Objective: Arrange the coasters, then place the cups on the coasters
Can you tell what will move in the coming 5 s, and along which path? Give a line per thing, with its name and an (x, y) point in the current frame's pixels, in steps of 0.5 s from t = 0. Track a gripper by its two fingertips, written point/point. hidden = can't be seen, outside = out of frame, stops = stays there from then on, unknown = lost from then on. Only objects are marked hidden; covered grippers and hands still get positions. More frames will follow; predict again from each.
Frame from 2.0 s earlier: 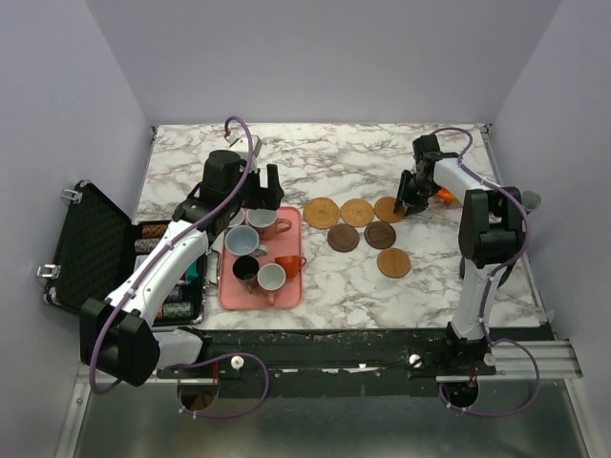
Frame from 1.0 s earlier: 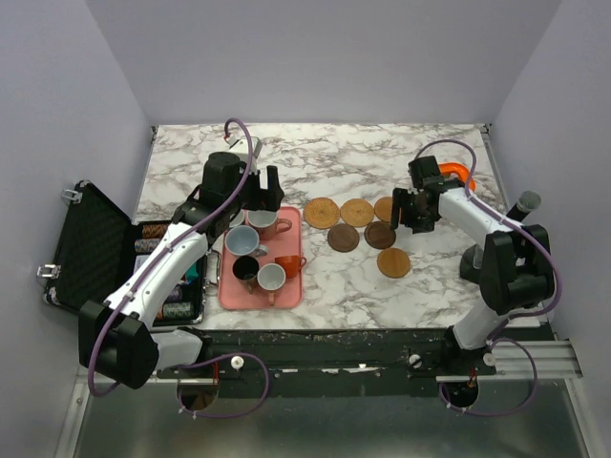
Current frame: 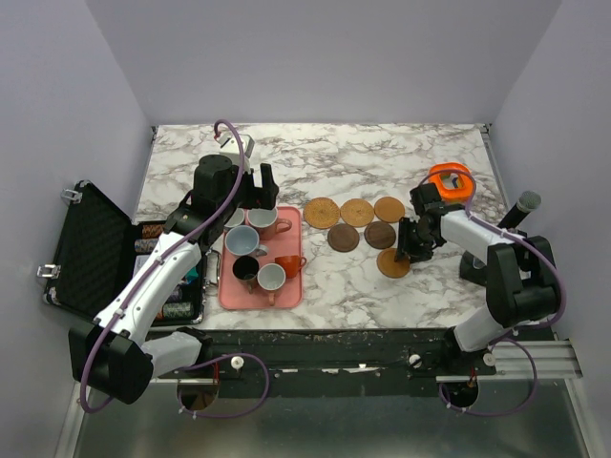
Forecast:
light wooden coaster: (393, 262) (389, 264) (377, 267) (368, 269) (368, 269) (368, 269) (366, 266) (364, 262) stops
robot's right gripper: (396, 259)/(408, 261) (395, 262)/(403, 264) (383, 265)/(392, 267) (366, 264)/(387, 264) (363, 285)/(389, 282) (362, 289)/(387, 286) (360, 283)/(382, 281) (356, 277)/(377, 274) (356, 273)/(378, 271) (357, 272)/(379, 270) (356, 271)/(384, 267)

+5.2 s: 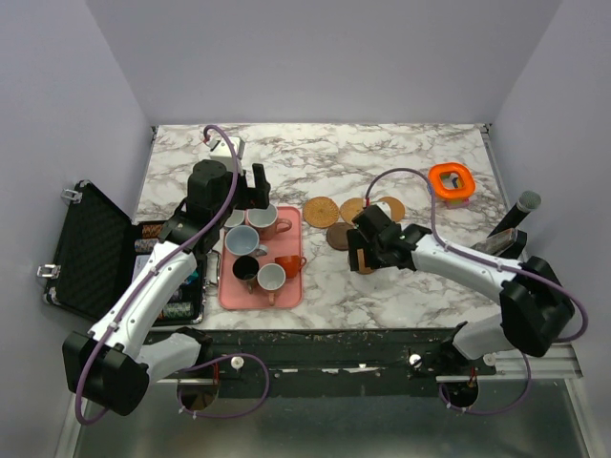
large pink mug: (266, 222) (266, 222) (266, 222) (267, 222) (269, 221) (269, 222) (281, 204) (293, 221) (299, 225) (312, 226) (344, 215)
robot's left gripper: (236, 181)/(269, 184) (227, 182)/(260, 184) (234, 203)/(260, 207) (245, 212)/(258, 214) (251, 214)/(255, 214) (254, 214)/(254, 214) (263, 195)/(263, 195) (280, 214)/(280, 214) (286, 217)/(286, 217) (288, 215)/(289, 215) (266, 196)/(297, 203)
robot's right gripper: (355, 263)/(385, 259) (344, 233)/(372, 226) (350, 226)/(373, 218) (346, 234)/(366, 228) (346, 235)/(366, 228) (346, 236)/(366, 229) (335, 203)/(356, 195) (304, 213)/(321, 207) (307, 218)/(317, 215) (315, 217)/(315, 217) (359, 207)/(359, 207)

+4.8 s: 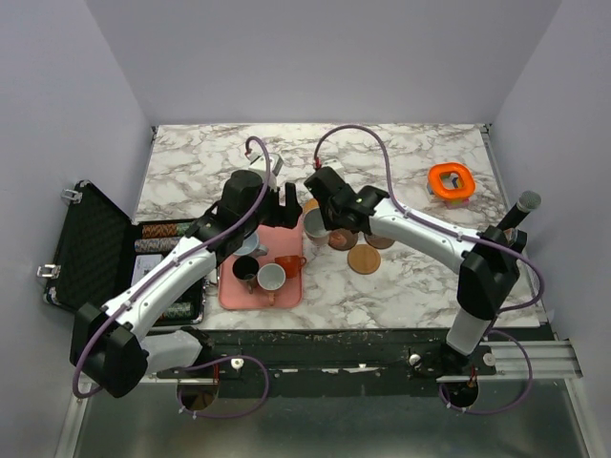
large pink mug: (320, 227) (375, 205) (399, 197) stops
robot's left gripper: (274, 202)/(301, 209) (258, 193)/(290, 198) (257, 192)/(289, 198) (258, 194)/(290, 200) (259, 195)/(291, 201) (260, 196)/(291, 202) (261, 196)/(292, 202) (261, 196)/(293, 202) (261, 196)/(292, 202) (209, 194)/(240, 191) (208, 214)/(235, 211)
robot's right gripper: (334, 217)/(334, 217) (392, 198)/(392, 198) (410, 196)/(410, 196) (413, 187)/(413, 187) (410, 186)/(410, 186) (409, 189)/(409, 189) (409, 189)/(409, 189) (408, 187)/(411, 187) (400, 182)/(419, 180) (411, 173)/(433, 172) (411, 186)/(432, 186)

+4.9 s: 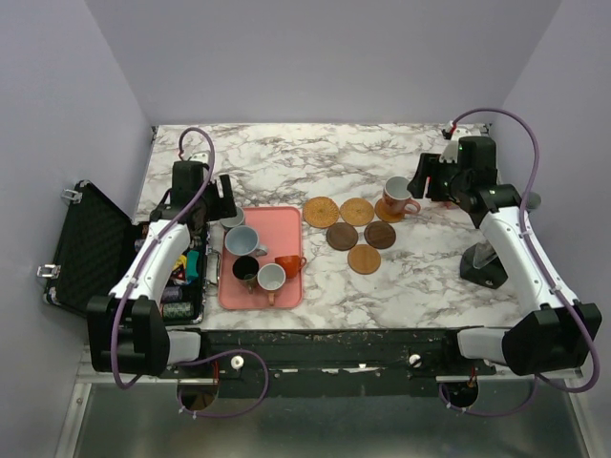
light blue mug: (243, 242) (243, 242) (244, 242) (248, 242) (256, 234) (280, 204) (306, 215) (312, 222) stops
robot's left gripper: (206, 210)/(234, 206) (217, 229)/(240, 226) (228, 236)/(239, 234) (234, 237)/(236, 237) (239, 237)/(239, 237) (249, 213)/(249, 213) (298, 204)/(298, 204) (301, 218)/(301, 218) stops
robot's right gripper: (410, 186)/(431, 187) (412, 185)/(433, 185) (412, 186)/(434, 186) (412, 186)/(434, 187) (413, 187)/(434, 188) (411, 184)/(432, 184) (343, 197)/(360, 193) (315, 215)/(323, 212) (320, 212)/(325, 211) (321, 213)/(325, 212) (323, 216)/(323, 216)

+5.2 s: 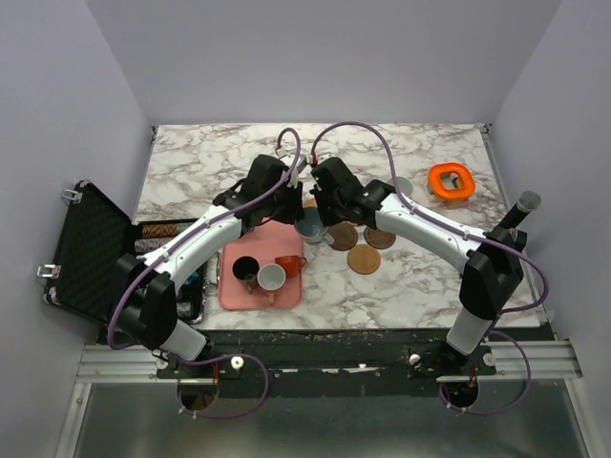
light blue mug: (312, 225) (352, 205) (358, 200) stops
robot's left gripper: (299, 213)/(305, 215) (261, 182)/(291, 191) (221, 177)/(252, 178) stops
robot's right gripper: (325, 216)/(325, 216) (366, 195)/(366, 195) (370, 193)/(370, 193) (369, 192)/(369, 192) (369, 190)/(369, 190) (369, 191)/(369, 191) (369, 190)/(369, 190) (368, 189)/(368, 189) (367, 188)/(369, 187) (365, 186)/(372, 184) (364, 179)/(379, 174)

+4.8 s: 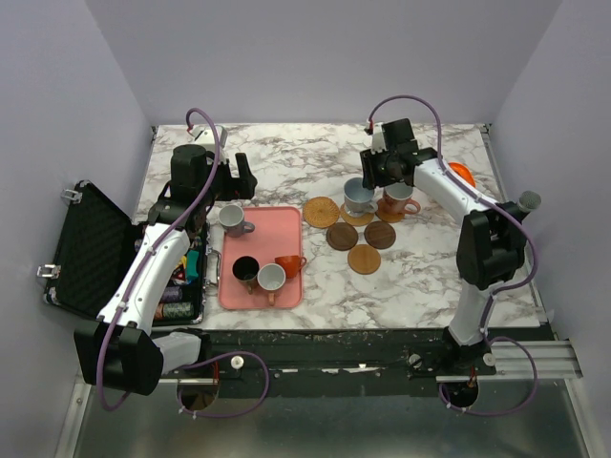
small salmon cup with white interior: (271, 280) (271, 280) (271, 280) (271, 280) (271, 280) (273, 278) (285, 264) (304, 241) stops
robot's left gripper: (224, 178)/(255, 179) (205, 190)/(236, 186) (208, 211)/(238, 208) (205, 208)/(235, 205) (205, 208)/(235, 205) (205, 208)/(236, 205) (222, 197)/(251, 200) (282, 215)/(303, 230) (283, 219)/(301, 228) (286, 220)/(300, 226) (297, 226)/(301, 227)
robot's right gripper: (364, 185)/(375, 181) (370, 170)/(388, 164) (330, 217)/(346, 211) (280, 261)/(295, 253) (280, 271)/(288, 265) (282, 271)/(282, 271) (286, 250)/(286, 250) (311, 229)/(311, 229) stops

